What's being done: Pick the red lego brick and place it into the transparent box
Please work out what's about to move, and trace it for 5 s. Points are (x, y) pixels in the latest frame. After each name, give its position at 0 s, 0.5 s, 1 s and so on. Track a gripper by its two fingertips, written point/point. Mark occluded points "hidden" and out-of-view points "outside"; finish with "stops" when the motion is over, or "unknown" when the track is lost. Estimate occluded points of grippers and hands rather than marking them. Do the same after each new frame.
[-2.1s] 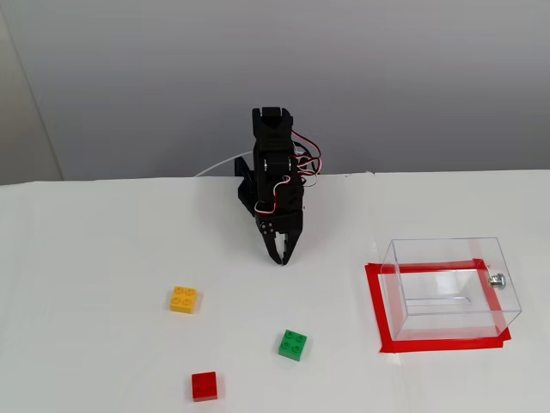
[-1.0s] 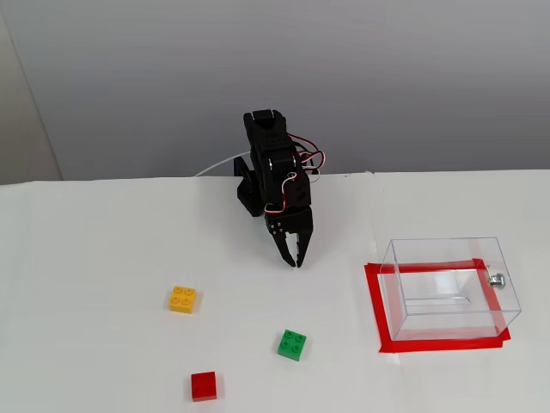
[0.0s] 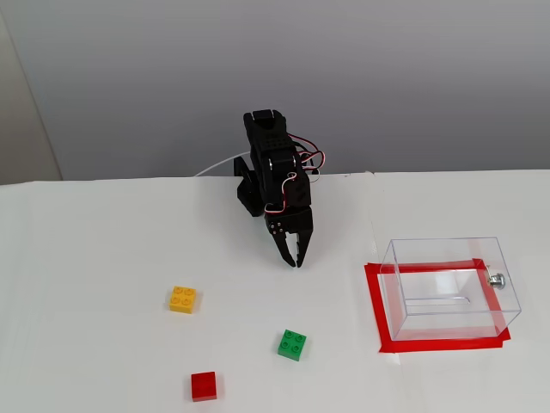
gripper: (295, 283)/(295, 283) (295, 283)/(295, 283) (295, 283)/(295, 283) (296, 283)/(296, 283) (297, 294)/(297, 294) (282, 290)/(282, 290) (267, 305)/(267, 305) (252, 317)/(252, 317) (239, 335)/(239, 335) (224, 363)/(224, 363) (193, 377)/(193, 377)

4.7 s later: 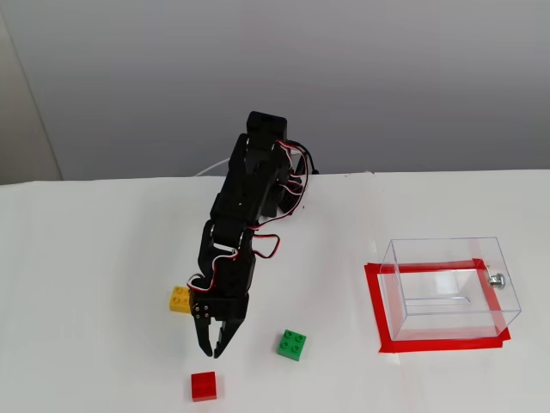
gripper: (211, 371)/(211, 371) (185, 383)/(185, 383) (179, 387)/(167, 388) (188, 390)/(155, 390) (208, 385)/(170, 386) (215, 393)/(177, 396) (215, 396)/(178, 399) (214, 402)/(176, 404) (217, 403)/(185, 405) (217, 403)/(187, 405) (211, 401)/(187, 402)

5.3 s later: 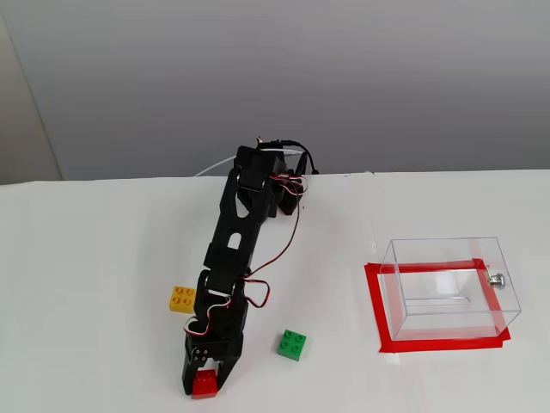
red lego brick: (204, 384) (203, 377) (225, 354) (275, 313) (334, 300) (379, 284) (421, 267) (456, 254) (463, 256) (461, 262) (447, 299)
gripper: (211, 401)/(190, 402) (208, 402)/(187, 403) (227, 383)/(204, 383) (281, 341)/(258, 343) (342, 328)/(322, 335) (407, 302)/(393, 313) (444, 275)/(437, 289) (465, 271)/(461, 285) (468, 271)/(465, 285) (470, 265)/(468, 280) (471, 265)/(467, 285)

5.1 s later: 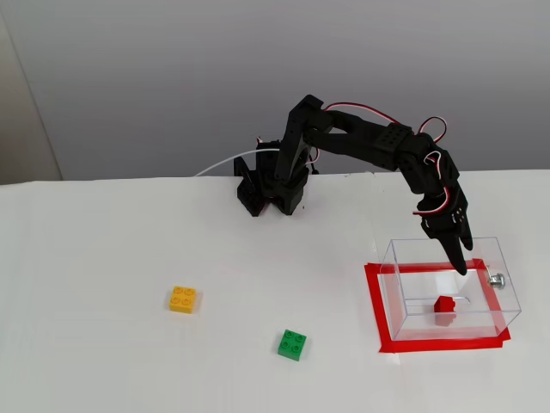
gripper: (471, 265)/(467, 285) (457, 266)/(457, 267) (427, 258)/(427, 258) (347, 243)/(347, 243) (311, 224)/(310, 224) (298, 238)/(298, 238) (294, 271)/(294, 271) (284, 296)/(284, 296) (285, 290)/(285, 290) (284, 283)/(284, 283) (284, 283)/(284, 283)

